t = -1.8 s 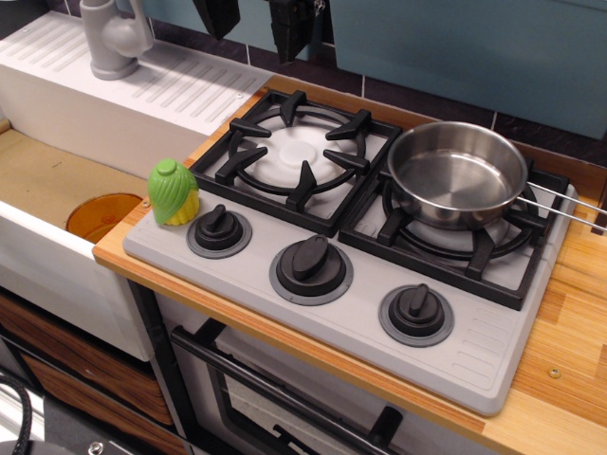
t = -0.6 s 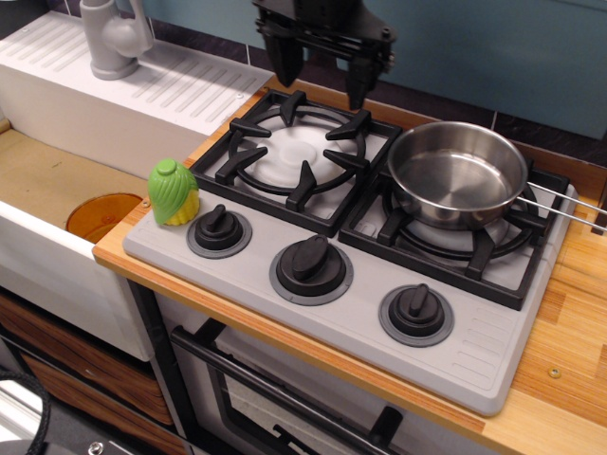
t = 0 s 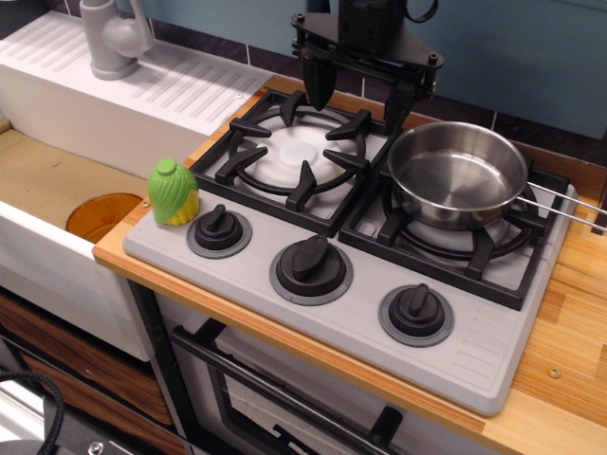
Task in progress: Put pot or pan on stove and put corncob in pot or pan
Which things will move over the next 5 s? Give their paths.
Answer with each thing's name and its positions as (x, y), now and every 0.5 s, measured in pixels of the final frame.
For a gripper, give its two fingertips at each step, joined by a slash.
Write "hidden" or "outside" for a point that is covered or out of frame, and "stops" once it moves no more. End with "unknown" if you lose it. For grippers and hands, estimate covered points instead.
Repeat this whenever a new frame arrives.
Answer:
steel pan with wire handle: (459, 176) (459, 176) (459, 176) (458, 180) (456, 184) (450, 185) (423, 177) (400, 154) (329, 110) (289, 87) (290, 88)
black robot gripper: (318, 109)/(391, 134) (352, 122)/(429, 146) (366, 152)/(444, 175) (369, 162)/(426, 180) (373, 173)/(408, 186) (371, 178)/(389, 186) (348, 159)/(364, 166) (326, 127)/(343, 136) (262, 88)/(279, 96) (225, 71)/(241, 79) (226, 74)/(241, 82)

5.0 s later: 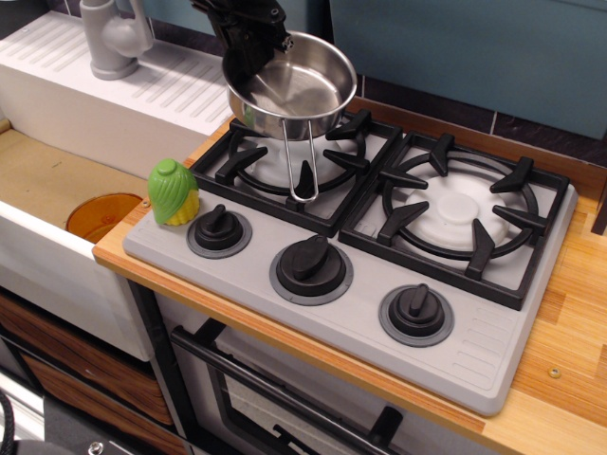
steel pan with wire handle: (290, 88) (294, 97) (290, 127) (288, 138) stops
black robot gripper: (226, 74)/(241, 82) (229, 80)/(247, 90) (223, 86)/(260, 106) (200, 85)/(247, 112) (168, 79)/(217, 112) (169, 83)/(217, 118) (151, 90)/(206, 128) (134, 99)/(194, 135) (132, 131)/(192, 164) (131, 163)/(189, 192) (143, 173)/(199, 200)

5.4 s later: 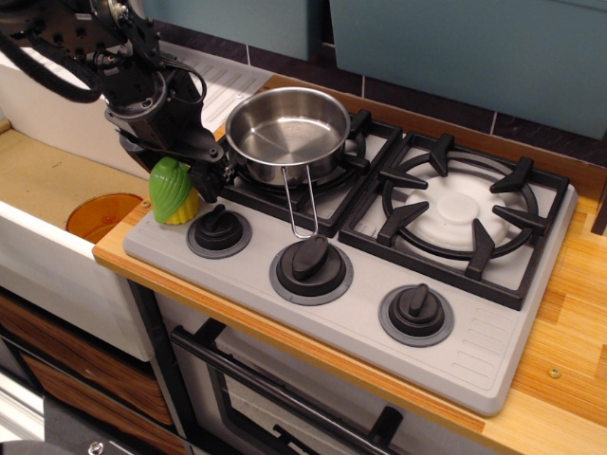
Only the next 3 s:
green and yellow toy corncob: (174, 192) (170, 198) (172, 184) (189, 130) (207, 76) (259, 81) (290, 84)
black robot gripper: (155, 176)/(209, 202) (155, 184)/(201, 204) (156, 172)/(204, 191) (173, 123)/(224, 141) (190, 75)/(244, 90) (241, 78)/(293, 94) (271, 81)/(322, 96)

